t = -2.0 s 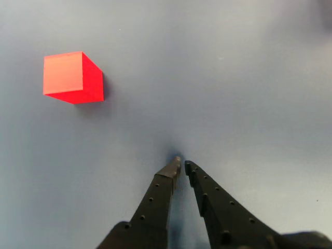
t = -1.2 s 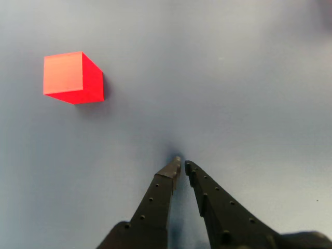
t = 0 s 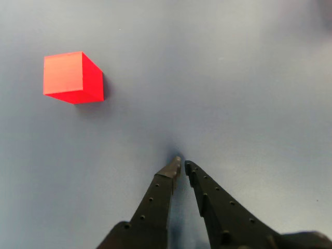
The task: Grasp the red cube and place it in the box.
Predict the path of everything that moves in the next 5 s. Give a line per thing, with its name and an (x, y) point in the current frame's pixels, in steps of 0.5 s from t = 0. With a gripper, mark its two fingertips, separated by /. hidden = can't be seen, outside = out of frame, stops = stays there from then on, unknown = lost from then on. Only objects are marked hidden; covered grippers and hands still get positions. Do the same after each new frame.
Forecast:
red cube: (74, 78) (83, 106) (92, 134) (112, 154) (145, 142) (163, 128) (165, 126) (161, 138) (158, 150) (155, 158) (155, 162)
black robot gripper: (178, 158)/(187, 162) (178, 158)/(187, 162) (178, 158)/(187, 162) (177, 158)/(187, 162) (172, 157)/(187, 162) (153, 157)/(187, 162) (112, 159)/(187, 162) (102, 162)/(187, 162) (91, 164)/(187, 162) (85, 166)/(187, 162) (85, 166)/(187, 162)

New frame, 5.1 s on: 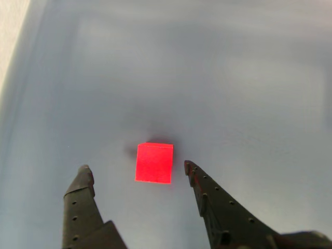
red cube: (155, 162) (160, 161) (160, 161) (161, 161) (165, 160) (165, 164) (165, 167) (165, 165) (167, 163) stops
black robot gripper: (85, 166)/(187, 162) (85, 166)/(187, 162) (86, 166)/(187, 162) (86, 166)/(187, 162) (89, 165)/(187, 162) (98, 163)/(187, 162) (119, 158)/(187, 162) (137, 156)/(187, 162) (143, 155)/(188, 162) stops

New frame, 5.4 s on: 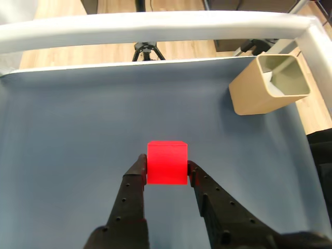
red cube: (167, 162) (167, 162) (167, 162) (167, 162) (167, 162) (167, 162) (167, 162) (167, 162) (167, 162) (177, 162) (173, 166)
black robot gripper: (144, 155)/(188, 162) (144, 155)/(188, 162) (144, 155)/(188, 162) (144, 155)/(188, 162) (144, 155)/(188, 162) (144, 155)/(188, 162) (144, 155)/(188, 162) (144, 155)/(188, 162) (144, 155)/(188, 162) (90, 165)/(187, 162) (93, 165)/(187, 162)

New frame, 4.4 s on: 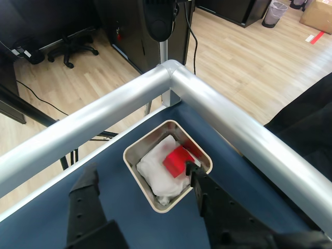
red cube: (178, 161) (172, 165) (175, 170) (188, 156) (224, 127) (272, 108) hidden hidden hidden hidden hidden
black robot gripper: (91, 164)/(187, 162) (84, 167)/(187, 162) (132, 159)/(187, 162) (167, 157)/(187, 162) (177, 158)/(187, 162) stops

